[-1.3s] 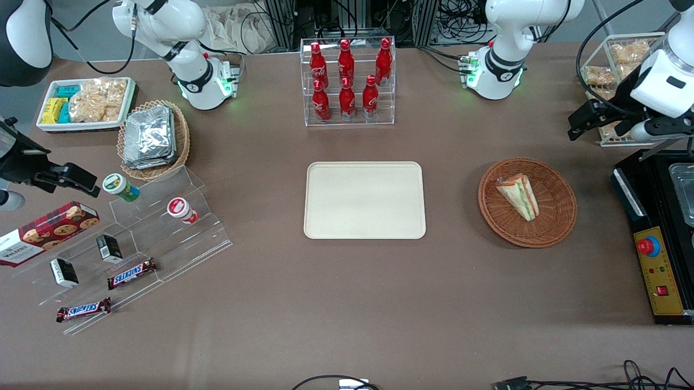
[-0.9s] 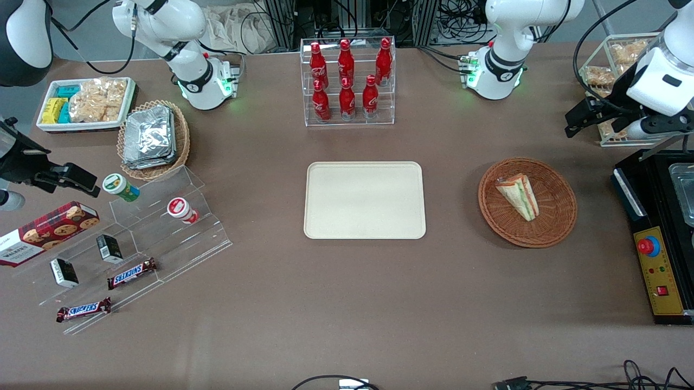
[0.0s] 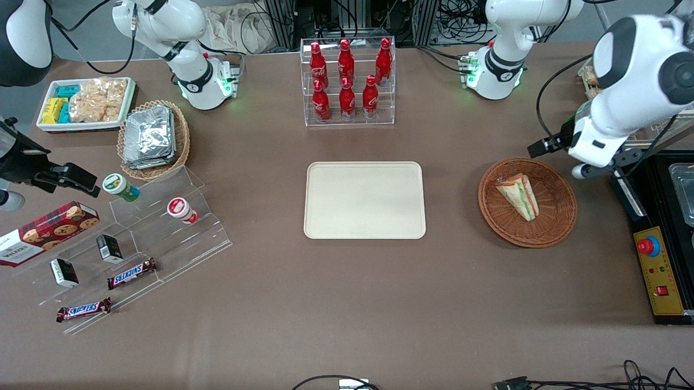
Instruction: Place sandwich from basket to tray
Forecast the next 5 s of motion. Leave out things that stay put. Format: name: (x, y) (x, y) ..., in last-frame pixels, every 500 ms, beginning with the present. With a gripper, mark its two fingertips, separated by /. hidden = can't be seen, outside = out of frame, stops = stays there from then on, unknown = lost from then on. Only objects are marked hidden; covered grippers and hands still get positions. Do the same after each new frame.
wrapped triangular sandwich: (519, 196) (519, 196) (519, 196) (519, 196) (523, 194) (550, 180) (537, 173) (476, 180) (437, 190) (415, 201) (404, 205)
gripper: (534, 153)/(567, 141) (515, 171)/(543, 159) (511, 186)/(537, 174) (508, 192)/(533, 181) (514, 191)/(526, 186) (543, 178)/(553, 174) (548, 156)/(557, 154) (470, 156)/(478, 155) (410, 183)/(417, 183) (401, 197)/(407, 197) (402, 192)/(407, 192)

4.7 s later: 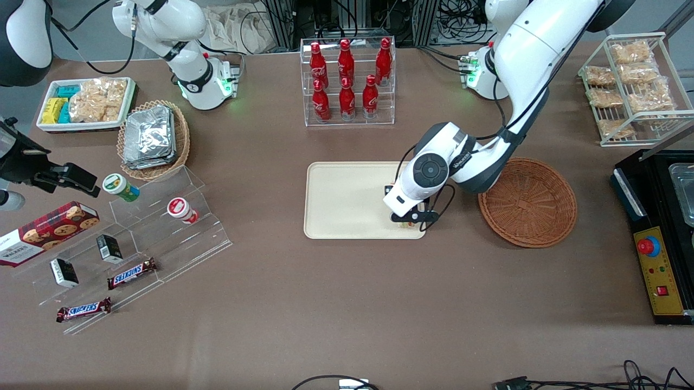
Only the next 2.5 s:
gripper: (401, 195)/(407, 195) (401, 191)/(409, 192) (396, 189)/(425, 191) (431, 167)/(470, 165) (512, 161)/(556, 157) (563, 144)/(607, 139)

